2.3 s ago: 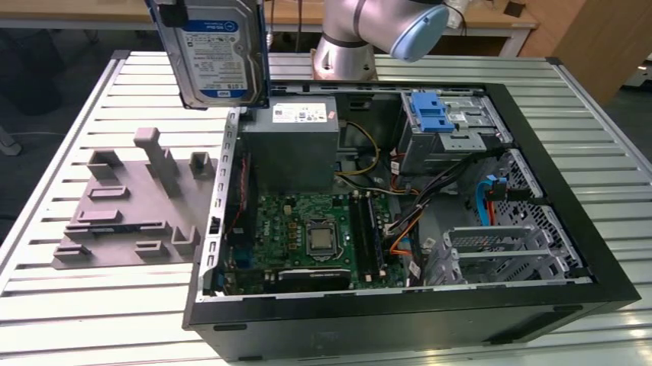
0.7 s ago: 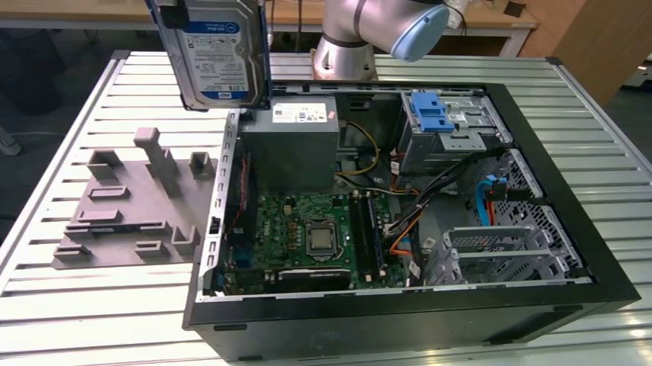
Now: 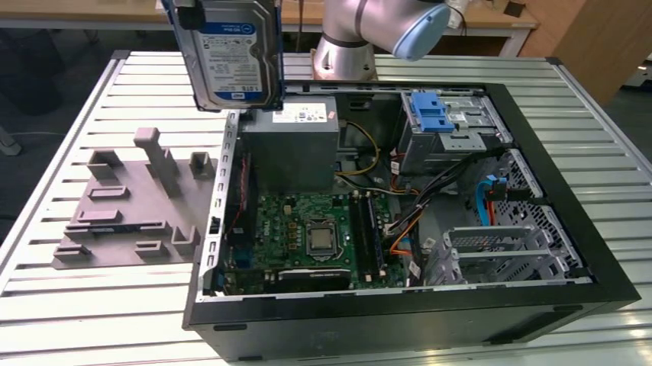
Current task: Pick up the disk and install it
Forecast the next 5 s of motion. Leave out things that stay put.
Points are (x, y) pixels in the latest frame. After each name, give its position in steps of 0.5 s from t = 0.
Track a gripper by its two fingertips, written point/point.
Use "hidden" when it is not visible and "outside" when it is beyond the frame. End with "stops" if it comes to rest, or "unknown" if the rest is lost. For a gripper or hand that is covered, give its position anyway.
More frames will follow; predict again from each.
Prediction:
hard disk in blue caddy: (227, 49) (234, 49) (238, 50) (240, 52) (245, 54) (252, 57) (258, 59) (265, 62) (272, 65) (278, 68) (286, 70)
gripper: (189, 18)/(184, 32) (198, 19)/(193, 32) (201, 20)/(196, 33) (202, 21)/(197, 35) (203, 23)/(199, 37) (212, 25)/(208, 39) (222, 28)/(218, 42) (225, 32)/(222, 46) (227, 36)/(224, 50) (238, 38)/(236, 53) (250, 40)/(248, 55)

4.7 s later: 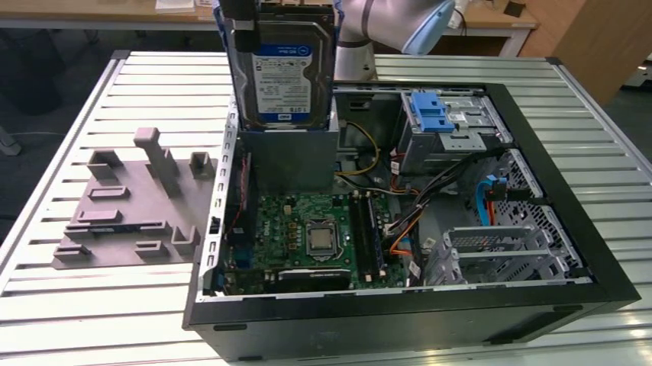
hard disk in blue caddy: (281, 69) (290, 71) (299, 74) (308, 76) (318, 80) (332, 86) (344, 91) (352, 92) (360, 94) (368, 96) (377, 100)
gripper: (243, 39)/(241, 54) (255, 41)/(253, 56) (268, 42)/(266, 57) (273, 44)/(272, 59) (273, 52)/(272, 68) (282, 58)/(282, 74) (303, 60)/(304, 76) (313, 61)/(314, 77) (319, 62)/(320, 78) (327, 64)/(329, 81) (335, 68)/(337, 85)

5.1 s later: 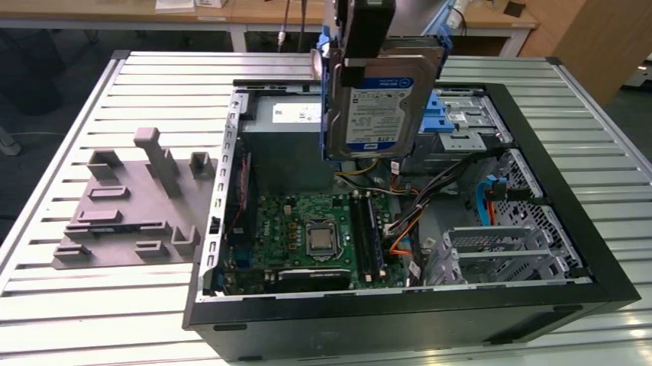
hard disk in blue caddy: (379, 101) (388, 103) (394, 105) (397, 107) (397, 107) (397, 108) (399, 111) (401, 114) (403, 117) (405, 120) (407, 123)
gripper: (337, 69)/(340, 86) (348, 72)/(350, 89) (355, 73)/(358, 91) (356, 74)/(359, 92) (356, 75)/(359, 92) (356, 75)/(359, 93) (357, 79)/(360, 97) (358, 85)/(361, 104) (363, 87)/(367, 106) stops

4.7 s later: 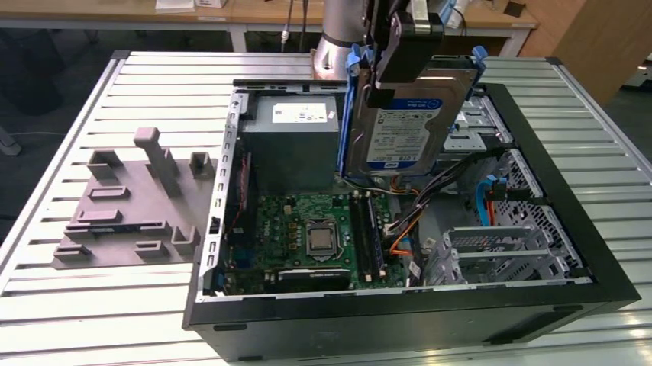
hard disk in blue caddy: (405, 121) (407, 125) (410, 129) (412, 133) (420, 144) (431, 154) (443, 164) (455, 169) (466, 174) (475, 177) (484, 180)
gripper: (364, 88)/(368, 107) (364, 88)/(368, 107) (364, 90)/(368, 109) (367, 100)/(371, 121) (371, 115)/(375, 137) (388, 121)/(394, 144) (398, 132)/(405, 156) (410, 141)/(418, 166) (423, 146)/(431, 171) (433, 154)/(441, 181) (449, 156)/(458, 183)

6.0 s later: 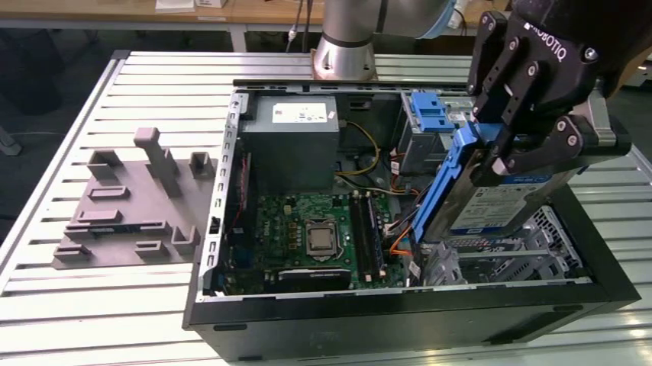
hard disk in blue caddy: (502, 186) (509, 186) (515, 186) (519, 187) (527, 189) (531, 189) (535, 190) (539, 191) stops
gripper: (464, 157)/(475, 183) (470, 158)/(481, 183) (479, 158)/(490, 184) (481, 158)/(493, 184) (490, 160)/(502, 185) (494, 161)/(507, 186) (499, 161)/(511, 187) (506, 163)/(519, 188) stops

